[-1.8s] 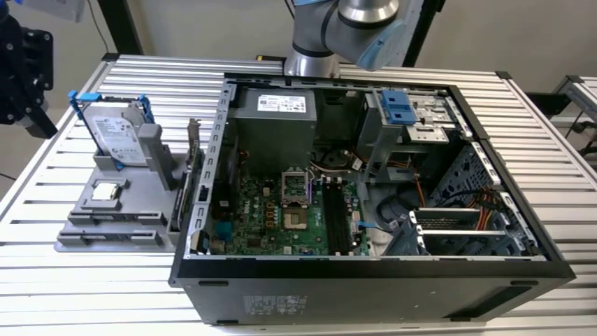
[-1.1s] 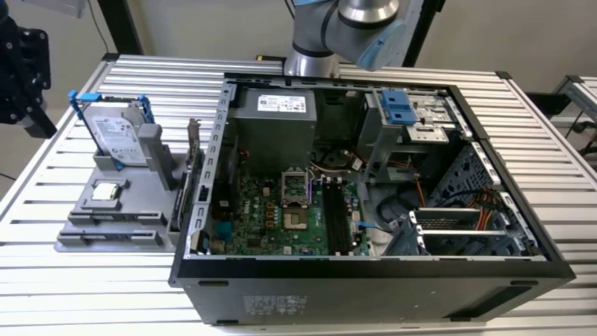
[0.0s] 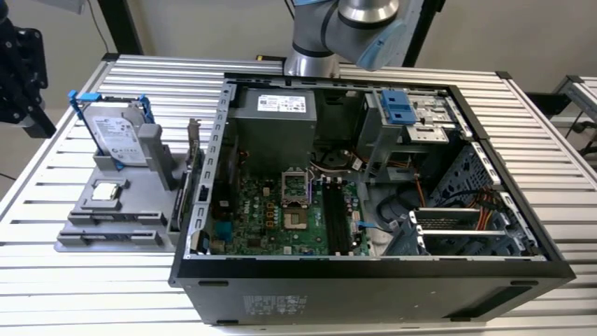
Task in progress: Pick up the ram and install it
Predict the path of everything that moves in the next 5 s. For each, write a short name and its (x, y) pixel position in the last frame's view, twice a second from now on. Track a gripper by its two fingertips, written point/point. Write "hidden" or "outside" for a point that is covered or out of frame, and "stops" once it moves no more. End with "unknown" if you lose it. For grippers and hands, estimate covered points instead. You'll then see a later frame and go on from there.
gripper: (45, 132)/(45, 132) (45, 132)/(45, 132) (45, 132)/(45, 132) (46, 133)/(46, 133) (56, 98)/(20, 154) (56, 98)/(20, 154) (56, 98)/(20, 154) (56, 99)/(20, 154) (56, 99)/(22, 155) (56, 101)/(23, 156) (58, 104)/(26, 160)

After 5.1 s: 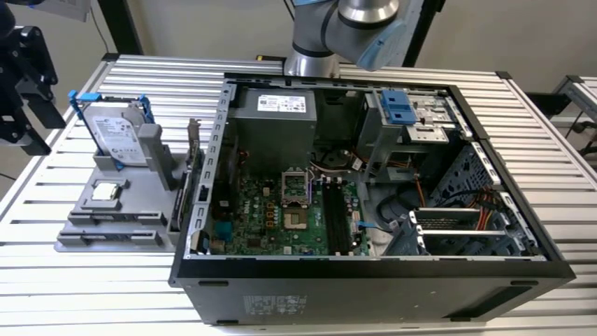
gripper: (59, 105)/(26, 160) (62, 109)/(31, 164) (66, 114)/(36, 169) (68, 117)/(39, 172) (73, 125)/(45, 180) (74, 130)/(48, 184) (76, 133)/(49, 187) (76, 133)/(50, 188) (77, 134)/(50, 189) (79, 138)/(53, 192) (82, 144)/(57, 197)

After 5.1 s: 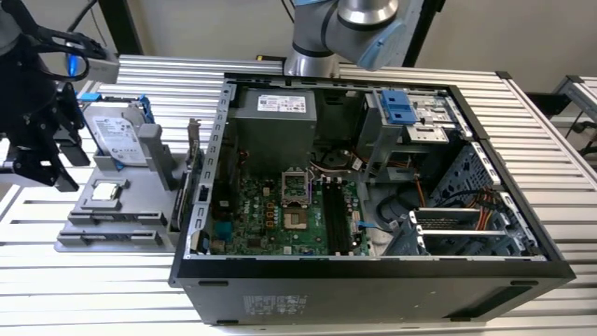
gripper: (83, 145)/(58, 198) (85, 150)/(62, 203) (88, 154)/(65, 208) (91, 159)/(69, 212) (93, 164)/(72, 216) (96, 169)/(74, 221) (98, 174)/(77, 226) (100, 178)/(80, 231) (102, 182)/(82, 234) (105, 186)/(84, 238) (107, 191)/(86, 243)

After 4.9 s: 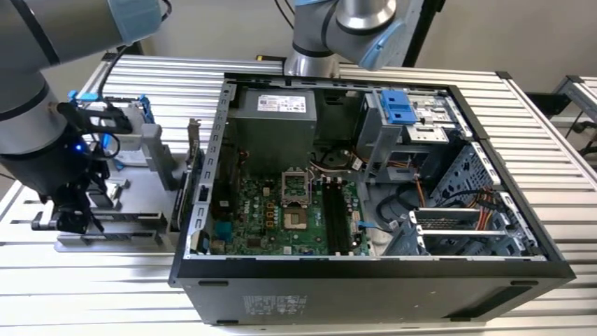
gripper: (106, 190)/(86, 242) (108, 196)/(87, 248) (109, 201)/(89, 253) (111, 204)/(92, 256) (112, 206)/(93, 257) stops

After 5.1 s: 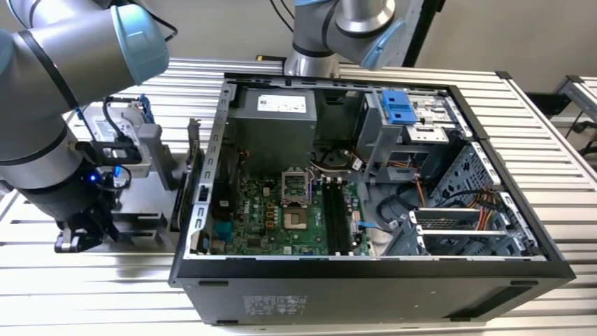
RAM stick: (109, 237) (109, 237) (109, 237) (108, 236) (107, 234) (105, 231) (103, 229) (100, 226) (98, 223) (96, 220) (94, 217)
gripper: (115, 210)/(96, 261) (109, 238)/(109, 238) (109, 238)/(109, 238) (109, 238)/(109, 238) (108, 237)/(108, 237) (106, 234)/(106, 234) (104, 231)/(104, 231) (101, 228)/(101, 228) (99, 225)/(99, 225) (97, 222)/(97, 222) (95, 219)/(95, 219)

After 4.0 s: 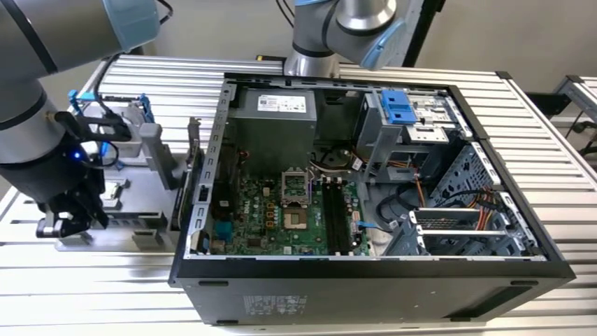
RAM stick: (98, 223) (96, 220) (94, 217) (92, 214) (89, 211) (87, 208) (85, 204) (83, 200) (80, 196) (77, 192) (75, 188)
gripper: (99, 225)/(99, 225) (97, 222)/(97, 222) (95, 219)/(95, 219) (92, 216)/(92, 216) (90, 212)/(90, 212) (87, 209)/(87, 209) (84, 205)/(84, 205) (81, 201)/(81, 201) (78, 197)/(78, 197) (75, 193)/(75, 193) (72, 189)/(72, 189)

